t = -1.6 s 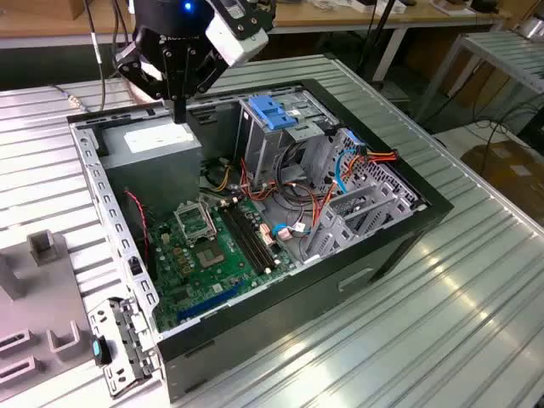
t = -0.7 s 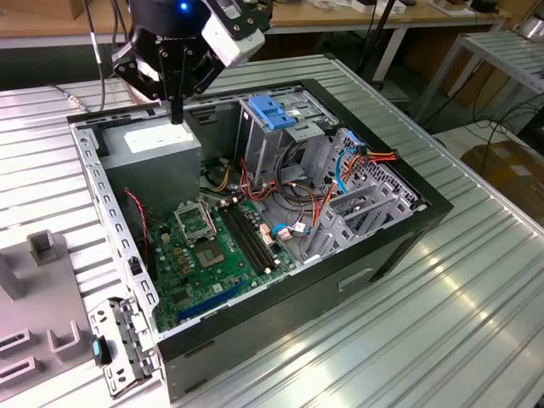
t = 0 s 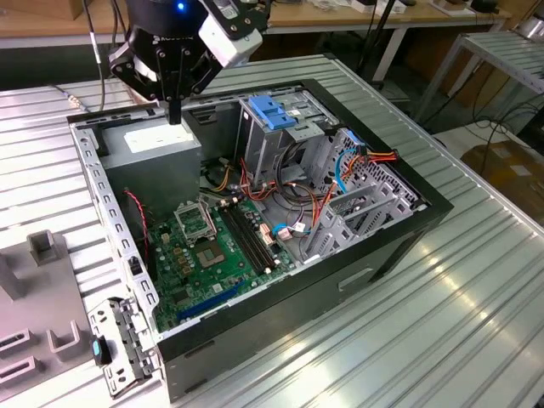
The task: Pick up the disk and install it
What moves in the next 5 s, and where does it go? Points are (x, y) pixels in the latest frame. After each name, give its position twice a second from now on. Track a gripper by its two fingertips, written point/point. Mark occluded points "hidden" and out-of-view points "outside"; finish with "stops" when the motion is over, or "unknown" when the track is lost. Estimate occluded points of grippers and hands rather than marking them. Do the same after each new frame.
gripper: (175, 123)/(175, 123) (174, 123)/(173, 123) (172, 123)/(172, 124) (171, 124)/(171, 124) (170, 124)/(169, 124) (168, 124)/(168, 125) (166, 125)/(166, 125) (165, 125)/(164, 125) (162, 126)/(162, 126) stops

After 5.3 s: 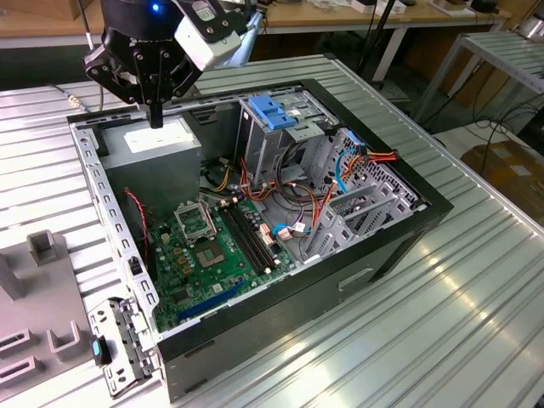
gripper: (158, 127)/(158, 127) (156, 127)/(156, 127) (155, 127)/(155, 127) (153, 128)/(153, 128) (152, 128)/(151, 128) (150, 128)/(150, 129) (149, 129)/(148, 129) (147, 129)/(147, 129) (146, 129)/(146, 130) stops

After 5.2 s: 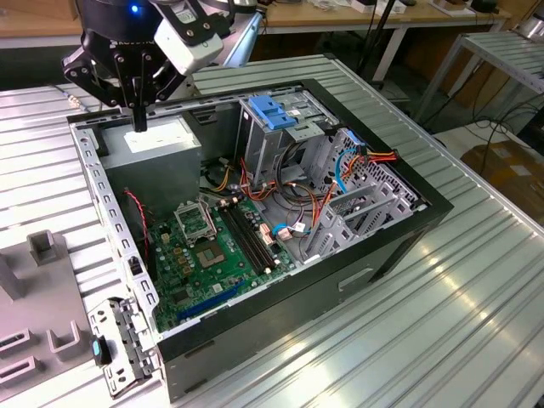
gripper: (142, 130)/(142, 131) (139, 131)/(139, 131) (132, 132)/(132, 133) (121, 135)/(121, 135) (110, 137)/(110, 137) (99, 139)/(99, 139) (89, 141)/(89, 141) (76, 144)/(76, 144) (66, 146)/(65, 146) (58, 148)/(57, 148) (50, 150)/(49, 150)

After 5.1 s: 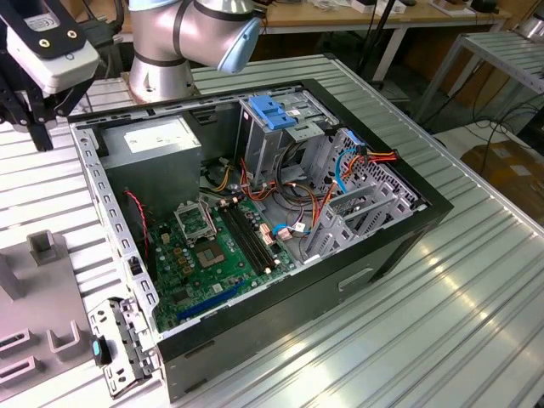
gripper: (49, 150)/(48, 150) (41, 151)/(41, 152) (31, 154)/(30, 154) (20, 156)/(20, 156) (11, 156)/(10, 156) outside outside outside outside outside outside

